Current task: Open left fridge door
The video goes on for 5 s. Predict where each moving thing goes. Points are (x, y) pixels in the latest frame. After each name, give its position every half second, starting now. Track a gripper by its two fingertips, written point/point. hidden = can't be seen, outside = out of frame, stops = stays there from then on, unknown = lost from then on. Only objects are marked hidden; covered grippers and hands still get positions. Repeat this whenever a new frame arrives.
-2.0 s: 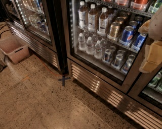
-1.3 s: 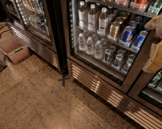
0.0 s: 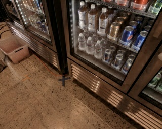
robot gripper: (161, 18)/(159, 57) (161, 15)/(158, 52) (161, 11)/(155, 49) (161, 10)/(152, 46) (161, 9)/(151, 45) (161, 7)/(150, 42) (161, 6)/(149, 39) (161, 5)/(148, 37) stops

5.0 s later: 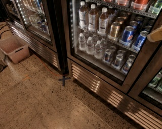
robot gripper: (161, 5)/(148, 38) (161, 5)/(148, 38) (161, 5)/(149, 38) (161, 6)/(148, 37) (161, 9)/(147, 34) (161, 10)/(145, 35) (161, 11)/(144, 35) (161, 12)/(145, 34) (160, 18)/(151, 29) (158, 22)/(155, 25) (158, 22)/(155, 25)

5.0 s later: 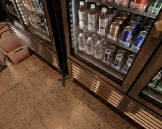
steel-framed glass fridge door: (111, 37) (111, 37) (111, 37) (110, 37) (110, 38) (110, 38) (110, 38) (109, 39) stops
robot gripper: (158, 22)/(155, 25) (158, 22)/(155, 25) (158, 22)/(155, 25) (158, 22)/(155, 25) (157, 21)/(155, 24) (160, 22)/(158, 25) stops

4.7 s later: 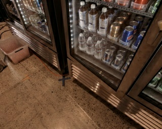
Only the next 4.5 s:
steel-framed glass fridge door: (109, 39) (109, 39) (108, 40) (108, 40) (108, 40) (88, 40) (79, 41) (75, 43) (65, 47) (56, 50)
robot gripper: (161, 22)/(159, 25) (160, 22)/(158, 25) (159, 22)/(157, 25) (159, 22)/(157, 25) (159, 22)/(157, 26) (155, 23)/(153, 26) (153, 23)/(152, 27) (153, 24)/(152, 27) (153, 23)/(152, 32) (152, 23)/(153, 37)

